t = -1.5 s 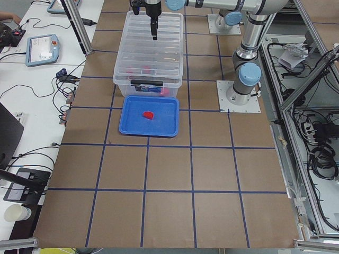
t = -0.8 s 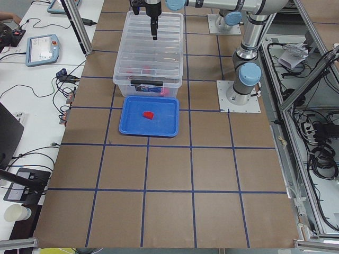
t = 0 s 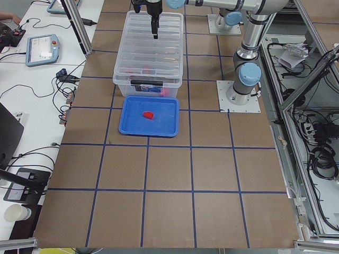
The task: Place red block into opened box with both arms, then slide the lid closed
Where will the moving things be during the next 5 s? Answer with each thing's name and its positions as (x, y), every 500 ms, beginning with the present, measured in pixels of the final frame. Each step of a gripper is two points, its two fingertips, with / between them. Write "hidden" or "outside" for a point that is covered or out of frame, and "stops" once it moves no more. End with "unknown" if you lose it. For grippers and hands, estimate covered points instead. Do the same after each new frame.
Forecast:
red block: (148, 115) (148, 115) (148, 115) (148, 115) (148, 115) (148, 115) (148, 115) (148, 115) (147, 106) (144, 86) (142, 66)
clear plastic lid: (151, 44) (151, 43) (151, 41) (152, 37) (152, 32) (153, 28) (153, 26) stops
left gripper: (156, 39)/(155, 35) (152, 52)/(151, 49) (149, 65)/(146, 62) (143, 86)/(141, 84) (136, 111)/(136, 108) (134, 123)/(136, 120) (141, 124)/(143, 120) (144, 121)/(146, 117) (144, 109)/(146, 105) (141, 89)/(144, 86) (139, 70)/(141, 67)

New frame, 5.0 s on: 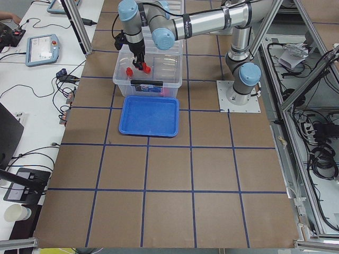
red block: (142, 66) (144, 68) (146, 70) (149, 74) (151, 79) (153, 81) hidden hidden hidden hidden hidden
left gripper: (139, 70)/(141, 67) (142, 72)/(144, 68) (145, 74)/(146, 70) (149, 77)/(149, 74) (151, 81)/(151, 77) (153, 79)/(153, 75) (153, 60)/(154, 57) (154, 42)/(155, 38) (155, 29)/(156, 25) (157, 31)/(157, 28) (156, 37)/(156, 33)

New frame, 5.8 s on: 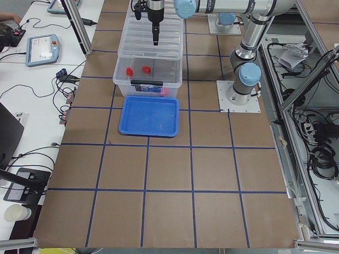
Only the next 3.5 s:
clear plastic lid: (153, 29) (152, 34) (151, 39) (151, 44) stops

